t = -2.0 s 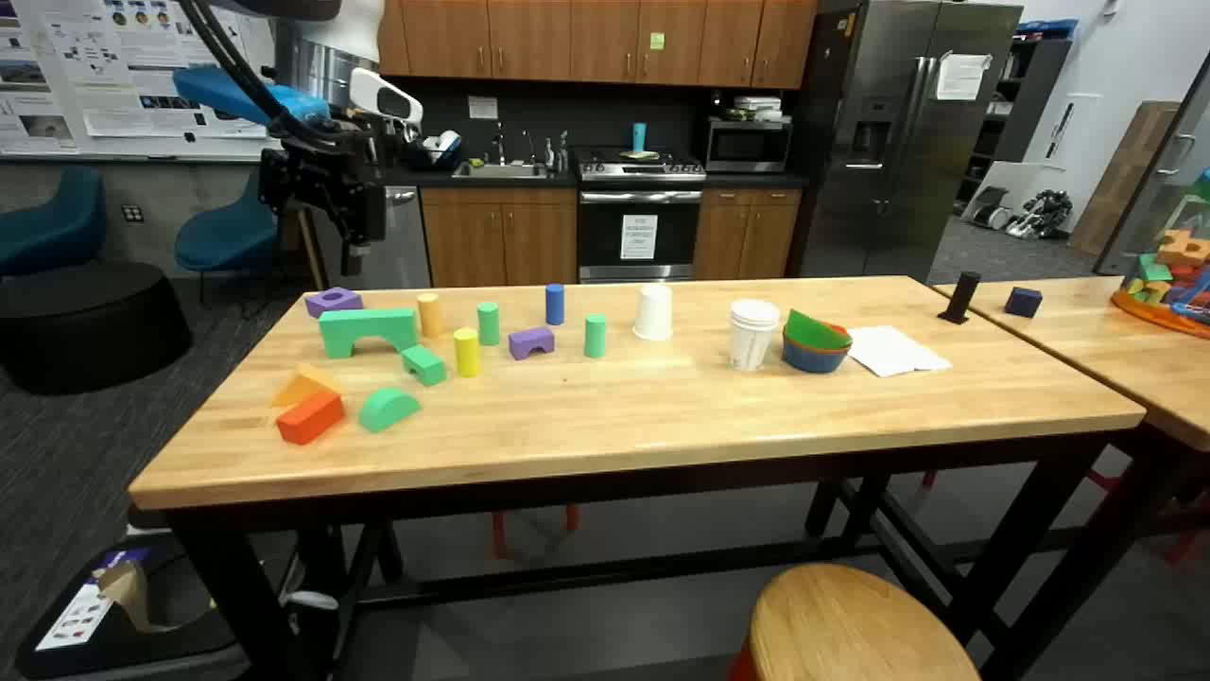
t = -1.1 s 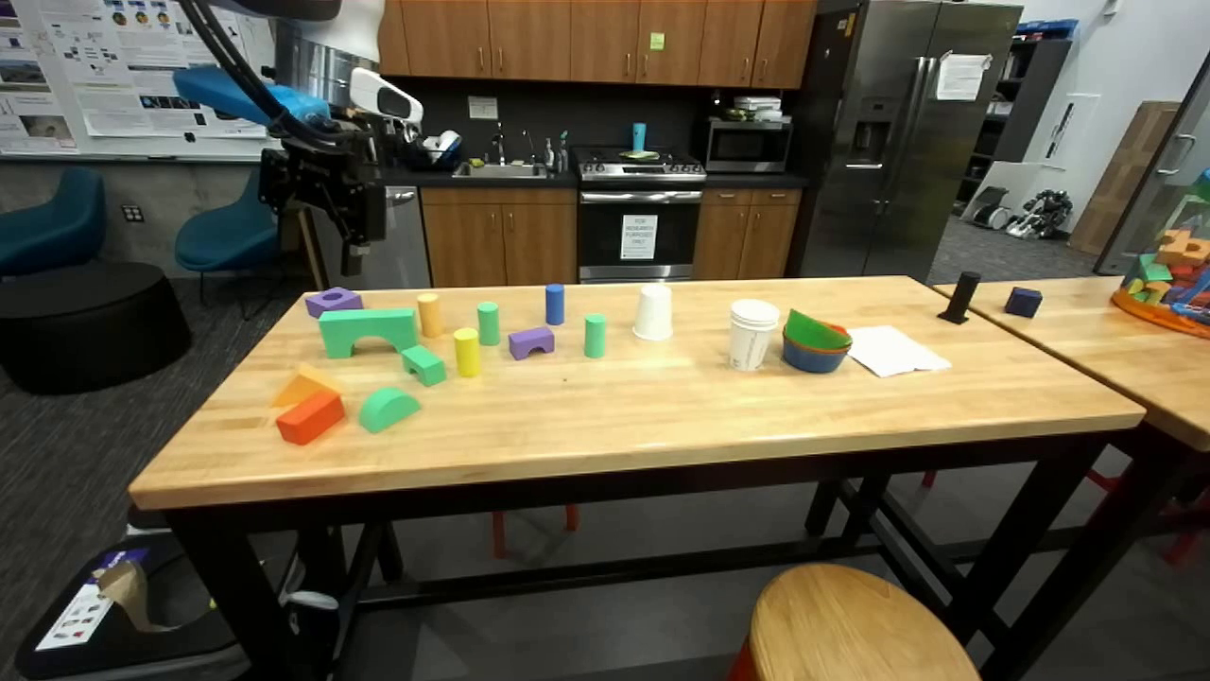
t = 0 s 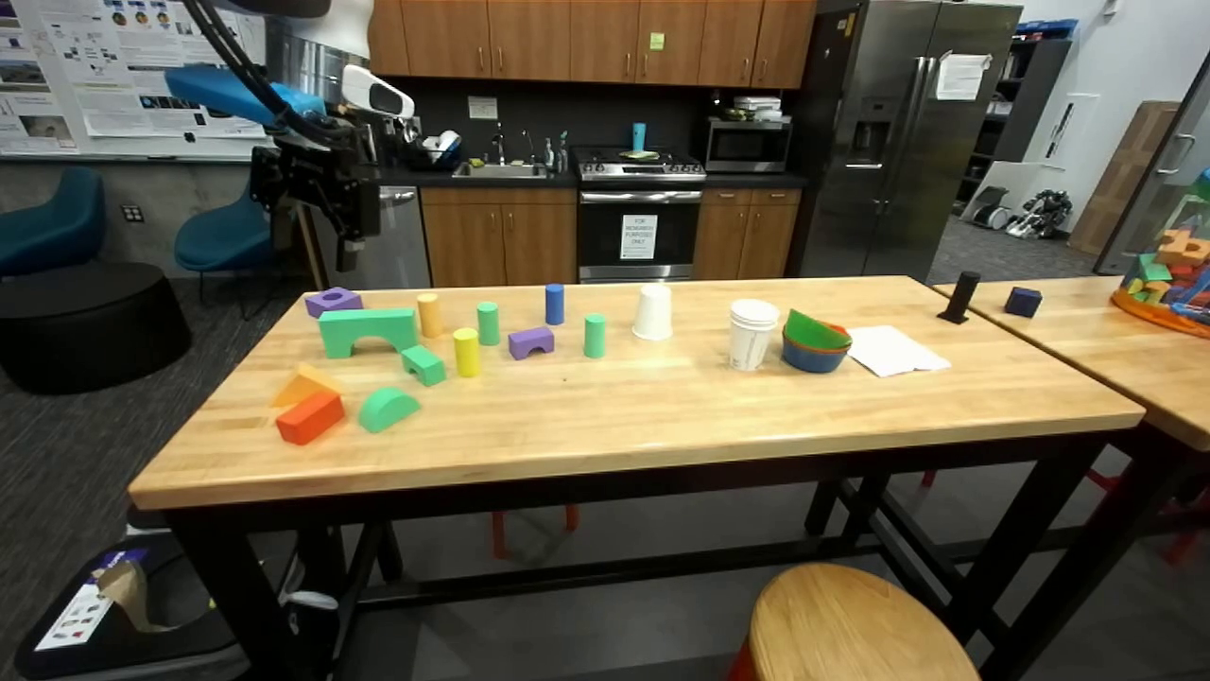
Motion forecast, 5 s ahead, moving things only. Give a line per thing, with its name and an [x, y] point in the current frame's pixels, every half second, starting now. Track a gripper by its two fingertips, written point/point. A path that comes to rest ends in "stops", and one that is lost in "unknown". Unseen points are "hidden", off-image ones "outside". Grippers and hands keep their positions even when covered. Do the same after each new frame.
gripper: [347, 275]/[287, 253] [348, 259]/[278, 250] [364, 247]/[295, 243] [363, 247]/[299, 240] [394, 241]/[337, 236] [405, 255]/[354, 252] [398, 254]/[347, 250] [399, 255]/[348, 252] [390, 255]/[340, 251] [399, 251]/[351, 248] [430, 256]/[383, 254]

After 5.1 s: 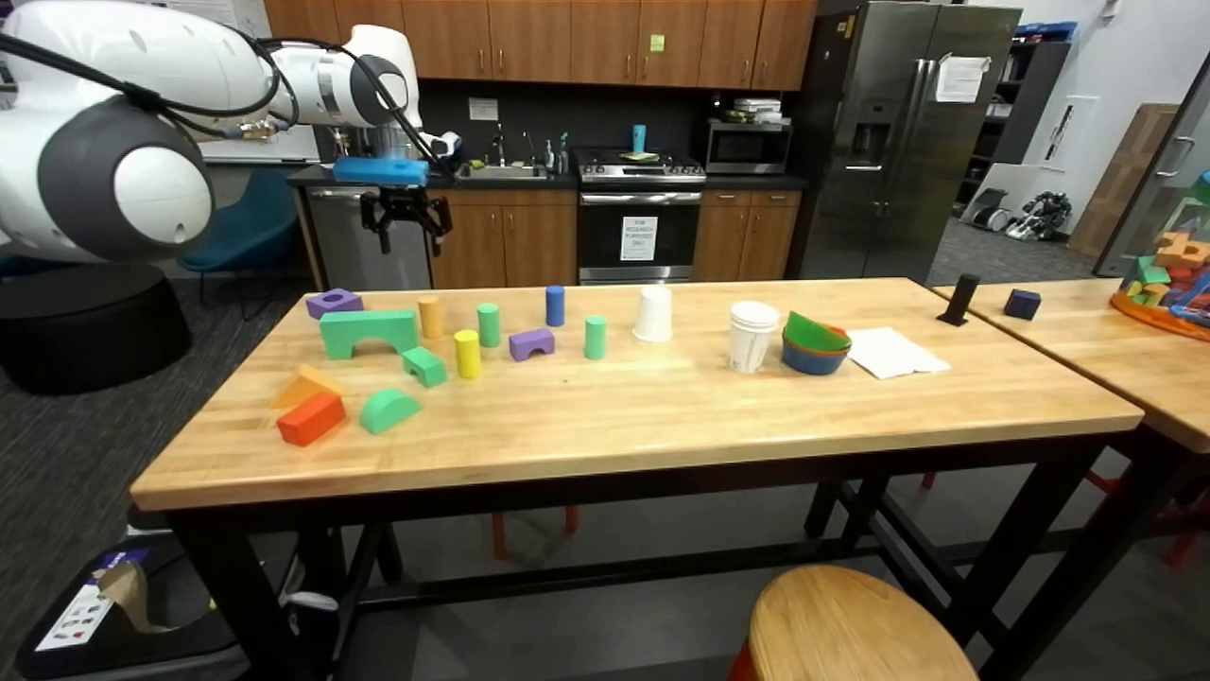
gripper: [435, 257]/[389, 254] [435, 260]/[389, 257] [434, 266]/[389, 263] [426, 272]/[382, 268] [420, 275]/[376, 271] [417, 277]/[373, 273] [410, 278]/[367, 274] [435, 279]/[392, 275] [436, 285]/[393, 281] stops

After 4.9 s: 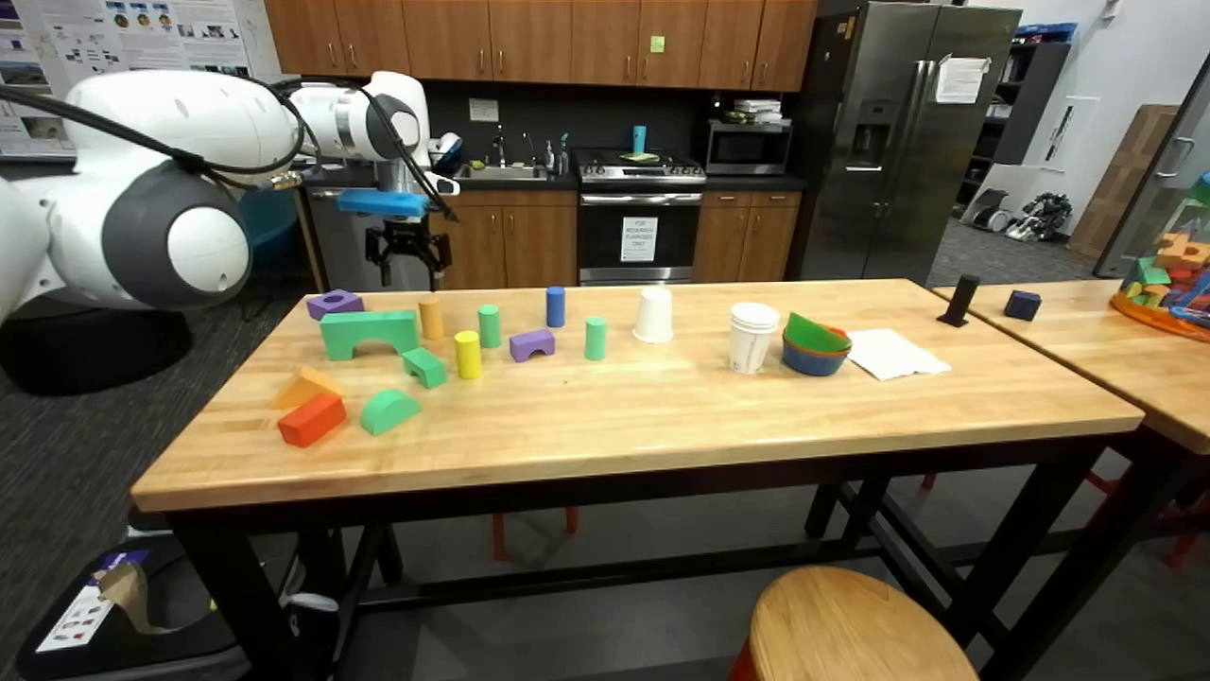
gripper: [433, 290]/[389, 286] [433, 297]/[389, 292] [433, 301]/[390, 296] [441, 302]/[398, 297] [444, 302]/[401, 297] [442, 300]/[399, 295] [444, 300]/[401, 295] [449, 294]/[407, 290] [453, 296]/[411, 292] stops

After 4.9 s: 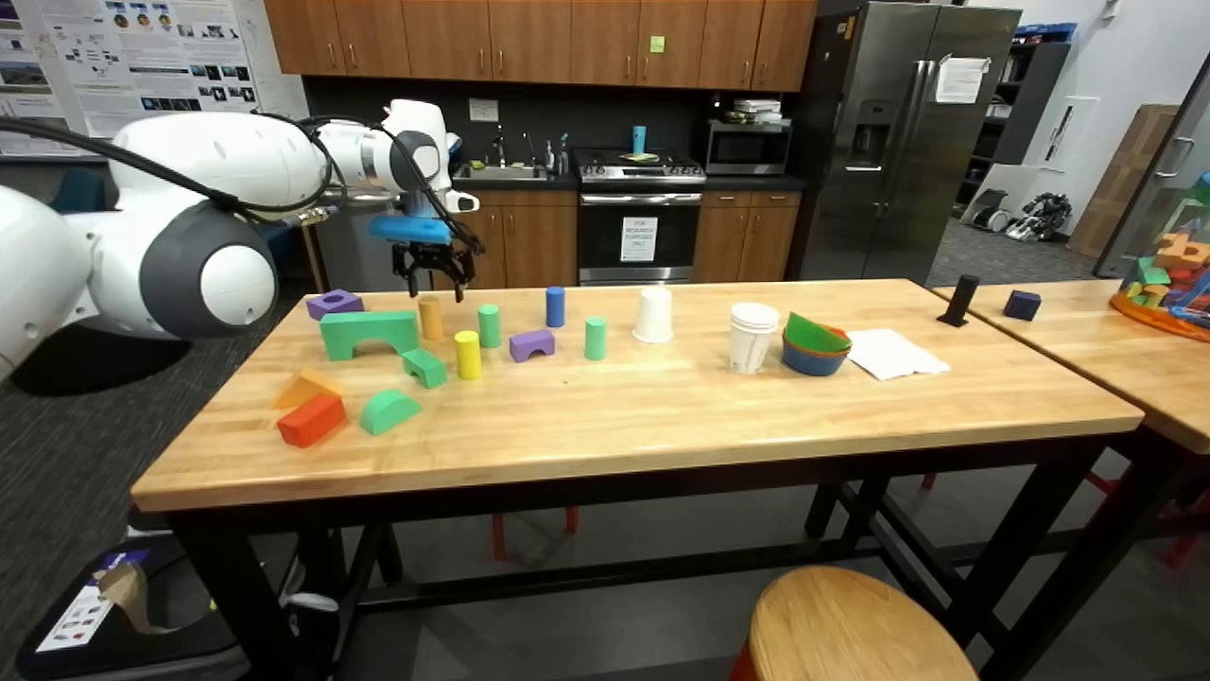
orange cylinder block: [431, 316] [431, 316] [431, 316] [431, 316] [431, 316] [431, 316] [431, 316] [431, 317] [427, 312] [410, 266] [395, 246]
gripper: [458, 300]/[416, 296] [458, 300]/[416, 296] [458, 300]/[416, 296] [460, 299]/[418, 295] [455, 302]/[413, 297] [452, 305]/[409, 300] [447, 307]/[411, 303] [437, 309]/[419, 307] [434, 302]/[416, 300] [419, 258]/[398, 256] [404, 236]/[383, 234]

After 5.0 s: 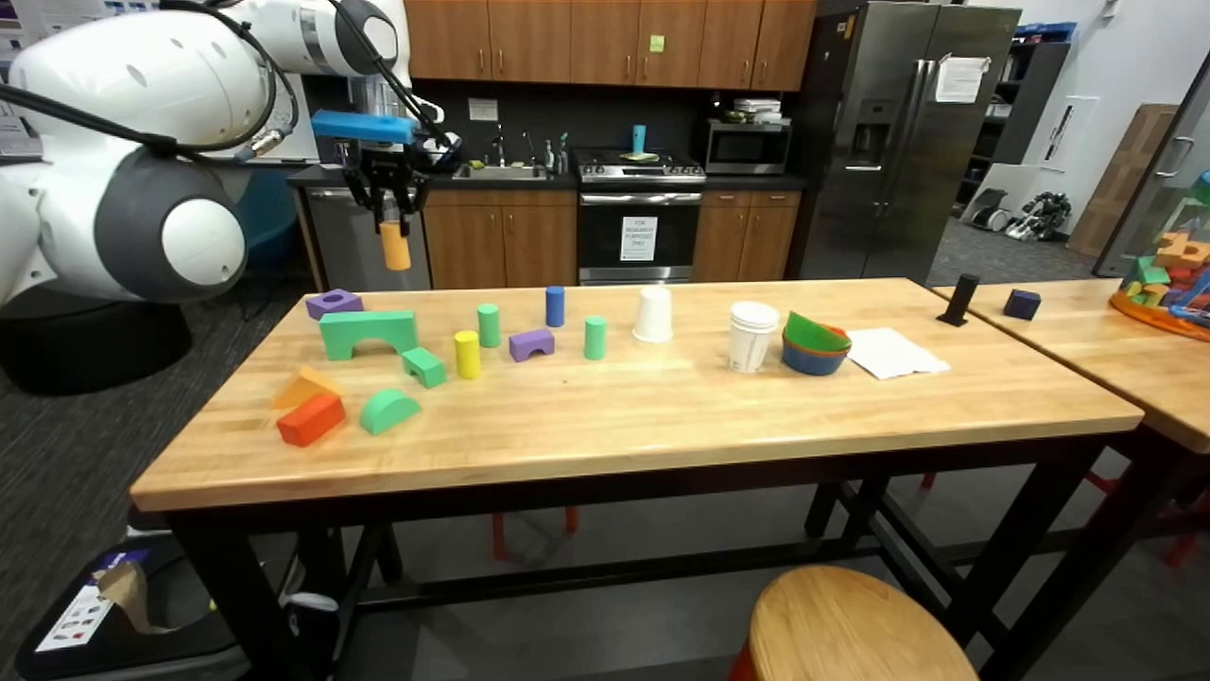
orange cylinder block: [395, 246] [381, 255] [375, 261] [370, 266] [361, 267] [353, 265] [348, 262] [346, 261] [348, 255] [350, 249] [352, 246]
gripper: [404, 236]/[383, 234] [384, 247]/[362, 245] [382, 253]/[360, 251] [380, 255]/[358, 253] [374, 256]/[351, 254] [360, 257]/[337, 255] [356, 253]/[334, 250] [355, 254]/[334, 251] [359, 248]/[338, 245] [362, 238]/[340, 235] [362, 237]/[340, 235]

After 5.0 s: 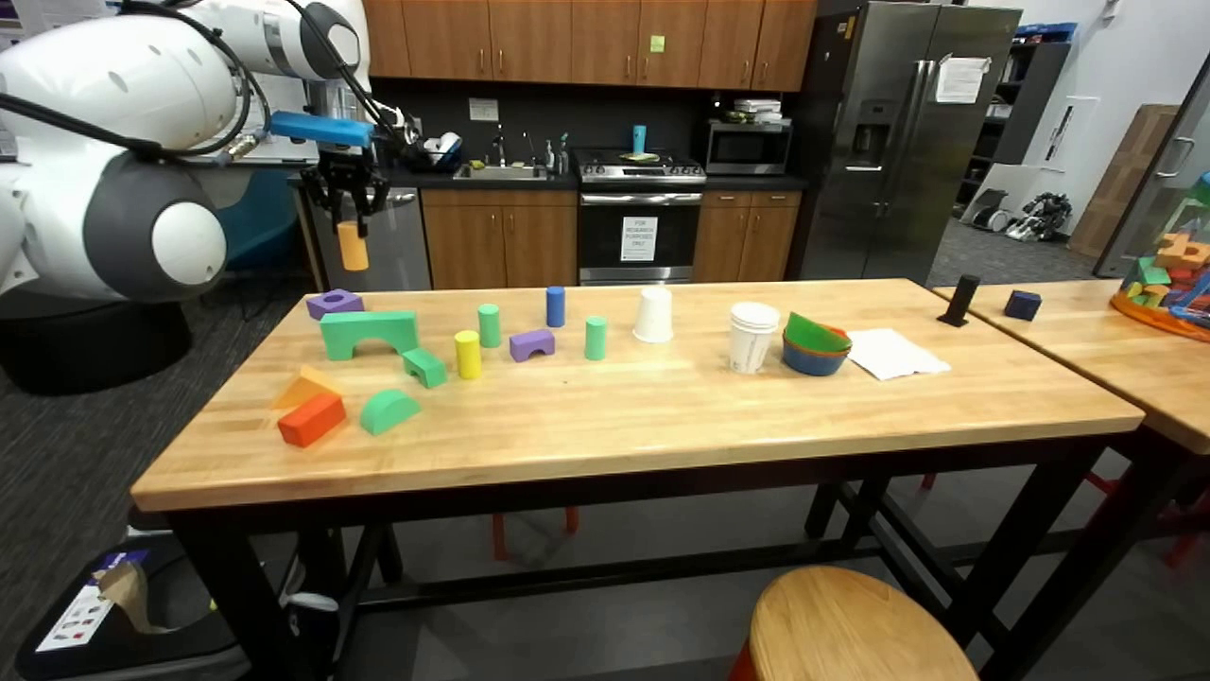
orange cylinder block: [352, 246] [349, 250] [346, 255] [348, 261] [347, 265] [345, 266] [344, 271] [348, 285] [352, 287] [354, 276] [355, 267]
gripper: [362, 237]/[340, 235] [360, 240]/[338, 238] [357, 246]/[335, 244] [357, 251]/[335, 249] [357, 255]/[335, 253] [355, 255]/[333, 253] [353, 259]/[331, 257] [358, 278]/[337, 275] [366, 275]/[345, 273] [366, 260]/[344, 258] [365, 258]/[344, 256]

